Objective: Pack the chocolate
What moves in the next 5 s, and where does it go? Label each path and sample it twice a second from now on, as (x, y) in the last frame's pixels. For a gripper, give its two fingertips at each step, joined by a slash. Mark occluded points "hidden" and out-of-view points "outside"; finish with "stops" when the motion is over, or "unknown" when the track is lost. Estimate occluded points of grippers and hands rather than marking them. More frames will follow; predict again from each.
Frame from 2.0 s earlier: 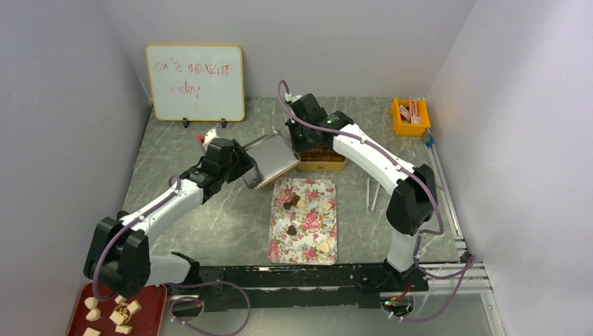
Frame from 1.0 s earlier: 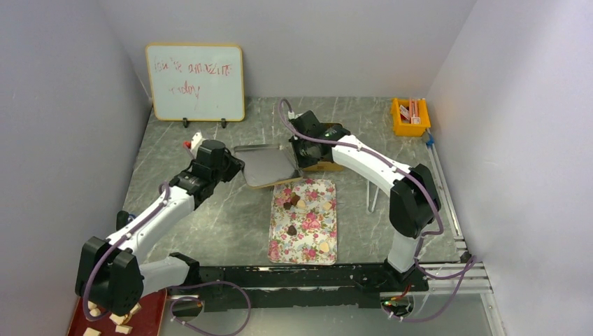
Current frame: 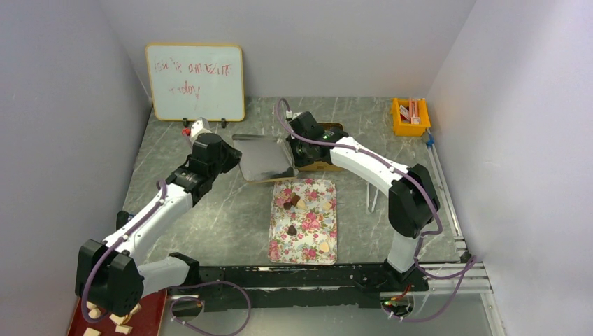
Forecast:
yellow bear-print tin lid: (265, 158) (264, 156) (264, 155) (265, 153) (268, 150) (274, 145) (281, 141) (285, 146) (286, 148) (283, 152) (286, 146)
robot's left gripper: (238, 153)/(240, 152) (238, 150)/(240, 149) (238, 149)/(240, 148) (239, 147)/(240, 146) (240, 147)/(242, 146) (244, 141)/(246, 140) (253, 132)/(254, 131) (258, 137)/(259, 136) (259, 139)/(261, 138) (259, 136)/(260, 135) (249, 132)/(263, 121)
robot's right gripper: (294, 164)/(294, 164) (289, 165)/(293, 164) (286, 164)/(293, 162) (282, 153)/(291, 150) (285, 145)/(294, 141) (267, 150)/(278, 139) (274, 185)/(282, 170) (280, 174)/(290, 160) (283, 165)/(291, 155) (284, 164)/(285, 162) (287, 156)/(289, 153)

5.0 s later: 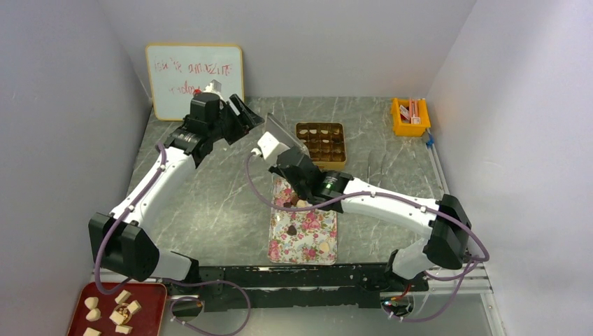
yellow bear-print tin lid: (286, 146) (304, 137) (305, 133) (305, 129) (304, 129) (306, 130) (309, 132) (316, 134) (318, 133) (323, 132) (323, 133)
robot's left gripper: (248, 131)/(262, 120) (244, 125)/(257, 113) (254, 122)/(262, 114) (267, 130)/(276, 123) (281, 128)/(287, 121) (285, 125)/(286, 124) (289, 127)/(289, 126) (294, 132)/(294, 130) (296, 131)/(297, 129) (300, 128)/(300, 127) (301, 129)/(301, 128)
robot's right gripper: (289, 155)/(291, 153) (303, 144)/(306, 143) (325, 118)/(326, 119) (318, 130)/(319, 131) (317, 128)/(318, 130) (319, 131)/(320, 133) (321, 131)/(322, 133) (321, 130)/(323, 133) (325, 128)/(327, 133) (330, 126)/(332, 131) (332, 126)/(335, 133)

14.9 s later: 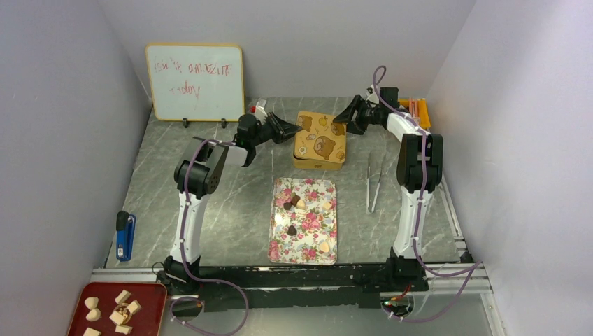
robot's left gripper: (300, 129)/(301, 128) (299, 130)/(300, 129) (298, 130)/(298, 128) (297, 131)/(297, 129) (292, 132)/(294, 129) (287, 134)/(289, 130) (283, 135)/(285, 131) (283, 142)/(286, 137) (286, 148)/(290, 143) (288, 149)/(293, 144) (292, 154)/(298, 149)

